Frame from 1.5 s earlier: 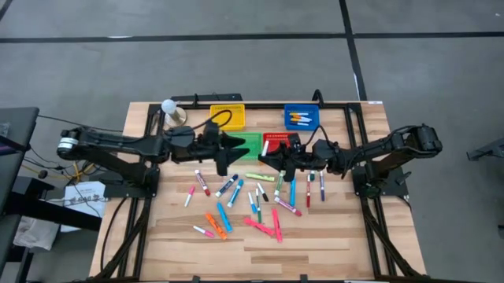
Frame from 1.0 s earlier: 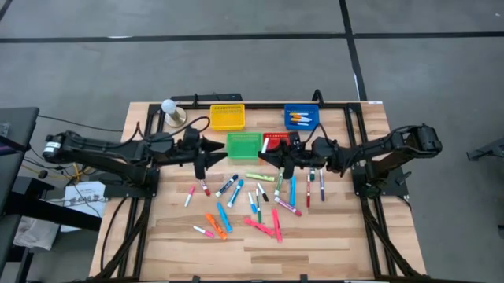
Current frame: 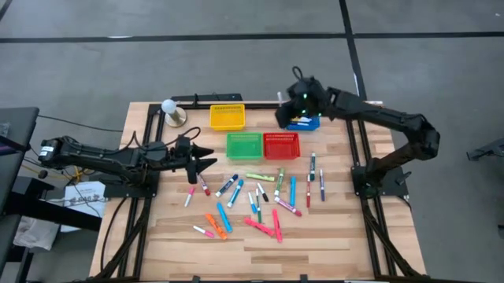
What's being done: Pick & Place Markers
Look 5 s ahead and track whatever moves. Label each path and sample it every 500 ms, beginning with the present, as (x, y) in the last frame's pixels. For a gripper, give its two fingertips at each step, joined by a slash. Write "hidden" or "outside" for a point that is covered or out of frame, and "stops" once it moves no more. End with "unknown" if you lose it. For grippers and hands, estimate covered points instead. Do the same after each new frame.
white marker with orange cap: (281, 103) (289, 110) (296, 116) (297, 118) (297, 118) (298, 118) stops
robot's left gripper: (215, 151)/(217, 160) (214, 144)/(217, 153) (213, 142)/(216, 152) (212, 140)/(216, 149) (212, 139)/(216, 149) (212, 139)/(216, 148) (212, 139)/(216, 148) (213, 140)/(216, 149) (216, 168)/(214, 177) (204, 187)/(206, 191) (203, 189)/(206, 194)
robot's right gripper: (279, 108)/(280, 107) (301, 103)/(303, 101) (306, 118)/(306, 116) (307, 119)/(307, 117) (301, 119)/(301, 117) (300, 119)/(300, 117) (301, 120)/(301, 116) (287, 105)/(289, 101) (304, 103)/(305, 98) (321, 123)/(322, 118) (326, 140)/(326, 135)

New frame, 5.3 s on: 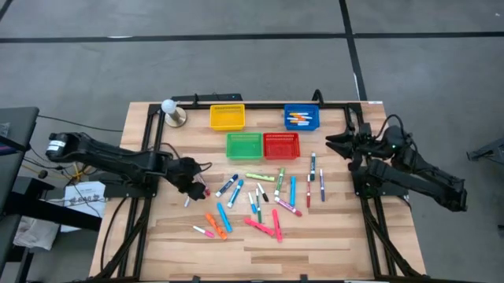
white marker with pink cap: (189, 197) (189, 197) (189, 196) (189, 196) (189, 196) (193, 201) (211, 190) (228, 170) (244, 153) (254, 149) (254, 149)
robot's left gripper: (198, 196)/(204, 199) (192, 199)/(199, 202) (187, 193)/(196, 197) (186, 195)/(195, 198) (189, 194)/(192, 195) (191, 201)/(193, 201) (216, 189)/(216, 189) (230, 165)/(229, 165) (249, 149)/(249, 149) (256, 145)/(256, 146) (256, 145)/(256, 146)
robot's right gripper: (325, 143)/(325, 138) (325, 144)/(324, 140) (325, 142)/(324, 138) (325, 142)/(324, 138) (325, 142)/(324, 138) (325, 142)/(324, 138) (325, 140)/(325, 136) (322, 143)/(322, 140) (297, 152)/(296, 148) (276, 152)/(274, 146) (259, 152)/(257, 146)

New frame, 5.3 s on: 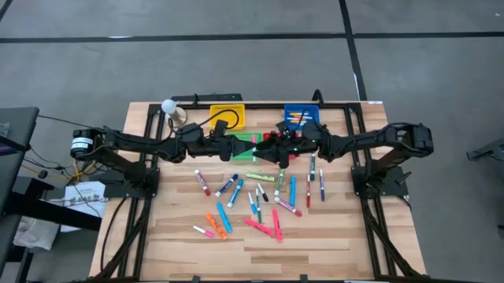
white marker with pink cap: (254, 149) (254, 148) (254, 148) (254, 147) (259, 143) (263, 138) (286, 124) (306, 112) (308, 109) (306, 106) (305, 112)
robot's left gripper: (256, 145)/(256, 145) (256, 145)/(256, 146) (256, 143)/(256, 144) (255, 140)/(254, 144) (236, 135)/(235, 139) (216, 147)/(214, 152) (212, 151)/(211, 156) stops
robot's right gripper: (253, 153)/(251, 147) (251, 151)/(251, 149) (251, 150)/(251, 149) (251, 150)/(251, 149) (252, 149)/(252, 149) (261, 140)/(261, 139) (287, 121)/(288, 120) (304, 114)/(305, 114) (308, 112)/(309, 111) (302, 108)/(303, 107) (305, 117)/(305, 115)

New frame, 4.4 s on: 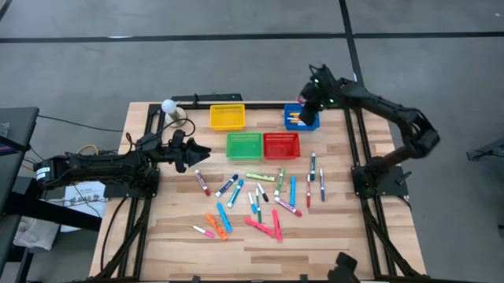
white marker with pink cap: (306, 105) (305, 111) (304, 117) (304, 119) stops
robot's left gripper: (212, 150)/(210, 155) (212, 150)/(210, 156) (212, 149)/(210, 156) (212, 149)/(210, 155) (212, 149)/(210, 155) (212, 149)/(210, 155) (212, 152)/(209, 156) (211, 169)/(204, 175) (211, 187)/(204, 194) (207, 206)/(205, 210) (203, 240)/(204, 245)
robot's right gripper: (303, 108)/(304, 107) (304, 115)/(305, 114) (305, 122)/(305, 120) (304, 121)/(304, 118) (305, 120)/(307, 115) (299, 111)/(302, 106) (298, 118)/(300, 112) (296, 136)/(298, 131) (309, 138)/(312, 134) (317, 141)/(318, 137) (317, 145)/(318, 141)

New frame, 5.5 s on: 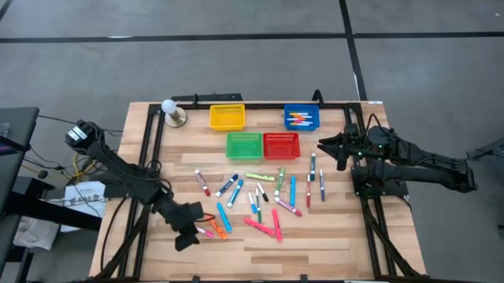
white marker with pink cap: (204, 231) (204, 231) (204, 231) (204, 231) (204, 231) (204, 231) (204, 229) (204, 229) (199, 231) (211, 212) (229, 188)
robot's left gripper: (198, 234)/(199, 243) (208, 223)/(208, 232) (206, 223)/(204, 233) (203, 225)/(201, 236) (202, 224)/(201, 235) (205, 223)/(204, 234) (204, 223)/(203, 233) (203, 228)/(202, 231) (198, 234)/(198, 236) (207, 224)/(207, 225) (231, 194)/(231, 195)

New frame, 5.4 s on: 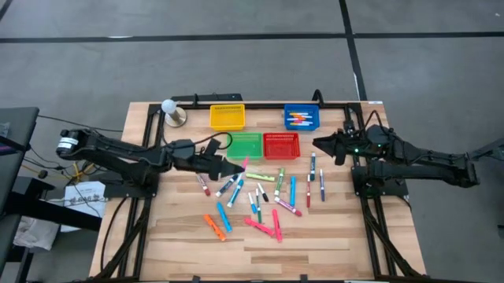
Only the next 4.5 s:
white marker with pink cap: (243, 168) (252, 158) (254, 153) (254, 152) (254, 152) (254, 151) (255, 149) (262, 141) (273, 130) (289, 119)
robot's left gripper: (245, 169)/(245, 170) (255, 156)/(255, 156) (256, 153)/(256, 153) (256, 152)/(256, 153) (256, 151)/(256, 151) (256, 149)/(256, 150) (256, 149)/(256, 150) (254, 159)/(253, 164) (242, 159)/(241, 166) (230, 155)/(230, 161)
robot's right gripper: (312, 143)/(313, 140) (293, 143)/(293, 138) (275, 143)/(275, 138) (256, 147)/(255, 141) (251, 147)/(250, 141) (250, 145)/(250, 143) (251, 142)/(250, 141) (252, 139)/(252, 138) (265, 126)/(266, 125) (287, 111)/(289, 110)

